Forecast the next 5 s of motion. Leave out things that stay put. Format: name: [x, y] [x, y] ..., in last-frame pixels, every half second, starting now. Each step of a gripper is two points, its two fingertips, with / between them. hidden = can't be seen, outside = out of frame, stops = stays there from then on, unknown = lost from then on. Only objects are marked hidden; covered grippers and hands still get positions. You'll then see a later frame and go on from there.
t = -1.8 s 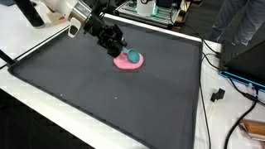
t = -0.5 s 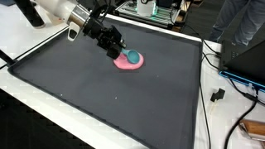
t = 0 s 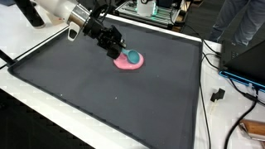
teal measuring scoop: [130, 55] [131, 55] [135, 53] [136, 42] [131, 32] [130, 30] [128, 28] [127, 27] [124, 28] [119, 31] [116, 28]
gripper: [120, 51]/[125, 47] [121, 50]/[127, 47] [125, 47]/[131, 44] [126, 35]/[136, 31] [122, 19]/[133, 18] [119, 12]/[132, 14] [121, 11]/[133, 13] [121, 12]/[134, 14] [118, 12]/[130, 16] [119, 16]/[127, 25] [119, 17]/[123, 28]

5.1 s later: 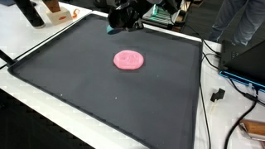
teal measuring scoop: [116, 28] [114, 31] [113, 33] [112, 34] [113, 35] [111, 36] [109, 35] [110, 38] [115, 44] [121, 48] [125, 47]
gripper: [119, 18]/[123, 29] [119, 23]/[122, 34] [117, 28]/[119, 39] [117, 29]/[119, 40] [118, 30]/[119, 40] [116, 30]/[119, 40] [112, 27]/[117, 38] [110, 28]/[117, 38] [111, 35]/[120, 41] [114, 37]/[123, 40] [117, 37]/[127, 37]

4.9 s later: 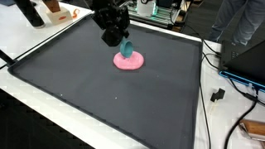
teal measuring scoop: [125, 46] [128, 48] [132, 49] [134, 50] [135, 51] [137, 53] [137, 55] [139, 55] [138, 53] [137, 48] [134, 41]
gripper: [117, 37]/[126, 37] [119, 40]/[128, 38] [122, 42]/[130, 38] [125, 43]/[132, 39] [126, 45]/[133, 40] [128, 46]/[134, 41] [128, 48]/[135, 44] [130, 49]/[137, 45] [130, 46]/[137, 43] [128, 39]/[137, 37] [127, 29]/[137, 31]

